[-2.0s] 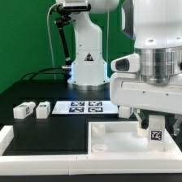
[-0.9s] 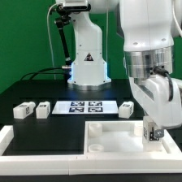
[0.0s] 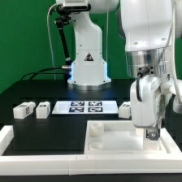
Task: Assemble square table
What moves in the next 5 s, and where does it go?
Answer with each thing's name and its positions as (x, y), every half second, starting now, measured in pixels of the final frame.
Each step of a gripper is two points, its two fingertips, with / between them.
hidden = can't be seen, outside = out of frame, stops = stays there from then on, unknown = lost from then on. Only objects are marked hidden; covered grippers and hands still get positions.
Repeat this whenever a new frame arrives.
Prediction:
gripper: (159, 129)/(156, 136) (164, 123)/(159, 134) (165, 117)/(161, 128) (168, 114)/(166, 124) (168, 103)/(180, 110) (160, 105)/outside (133, 108)/(158, 111) (131, 109)/(158, 111) (101, 105)/(122, 109) (105, 103)/(125, 109) (112, 101)/(134, 106)

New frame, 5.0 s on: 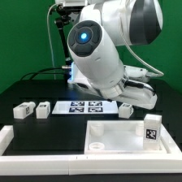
white table leg: (126, 110) (126, 110) (126, 110) (126, 110) (126, 110) (127, 110) (126, 108) (119, 99) (118, 95) (118, 91) (118, 91)
gripper: (112, 101)/(134, 106) (115, 104)/(137, 107) (117, 107)/(139, 110) (118, 109)/(140, 112) (118, 109)/(139, 113) (122, 110)/(134, 112) (123, 110)/(132, 112) (113, 99)/(123, 100) (112, 85)/(122, 86) (106, 79)/(118, 79) (108, 86)/(121, 85)

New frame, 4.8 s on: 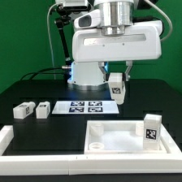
white table leg: (152, 133) (152, 133) (152, 133) (152, 133) (152, 133) (152, 133) (152, 133) (150, 133) (151, 131) (152, 129) (152, 129)
white table leg: (117, 88) (120, 96) (116, 109) (112, 114) (110, 115) (104, 118) (99, 123) (96, 127) (99, 130) (101, 131) (101, 131)
white square tabletop: (123, 138) (123, 138) (123, 138) (123, 138) (123, 138) (123, 138) (123, 138) (123, 138) (121, 138) (119, 137) (119, 137)
gripper: (110, 81)/(123, 80) (113, 86)/(128, 85) (113, 97)/(127, 96) (106, 102)/(120, 103) (105, 103)/(119, 103) (97, 107)/(111, 108) (93, 110)/(108, 111) (90, 115)/(104, 116) (95, 118)/(109, 119) (86, 118)/(117, 121) (86, 119)/(118, 122)

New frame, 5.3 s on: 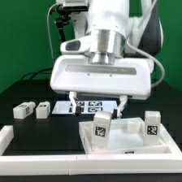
white table leg: (152, 129) (152, 129) (152, 129) (152, 129) (152, 130) (154, 133) (154, 134) (154, 134) (154, 134) (155, 133) (156, 133)
white table leg: (101, 131) (101, 131) (101, 131) (97, 130) (97, 130) (97, 131) (97, 132) (97, 132) (97, 132) (98, 132) (99, 132)
white square tabletop: (119, 137) (119, 137) (119, 137) (119, 137) (121, 137) (125, 139) (125, 139) (125, 139) (125, 139) (126, 139) (127, 139)
gripper: (82, 116)/(114, 120) (80, 118)/(112, 120) (82, 121)/(114, 123) (91, 121)/(104, 123) (93, 121)/(102, 125) (99, 123)/(100, 128) (99, 123)/(105, 129) (92, 122)/(113, 130) (83, 124)/(115, 128) (93, 125)/(105, 127) (96, 124)/(101, 128)

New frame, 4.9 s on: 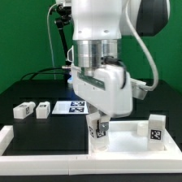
gripper: (95, 124)/(103, 128) (105, 125)/(103, 129) (103, 122)/(109, 131) (95, 123)/(115, 131) (94, 124)/(117, 128) (99, 124)/(109, 129) (99, 125)/(99, 130) (103, 124)/(99, 133) (99, 124)/(114, 133) (88, 125)/(116, 130) (88, 126)/(109, 130)

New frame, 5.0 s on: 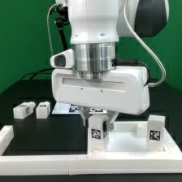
gripper: (88, 126)/(109, 130) (93, 127)/(103, 130) (99, 126)/(97, 131) (102, 126)/(97, 132) (99, 124)/(112, 132) (91, 125)/(118, 130) (94, 127)/(110, 129) (96, 127)/(105, 131) (100, 126)/(99, 131) (104, 128)/(98, 132) (104, 123)/(108, 133)

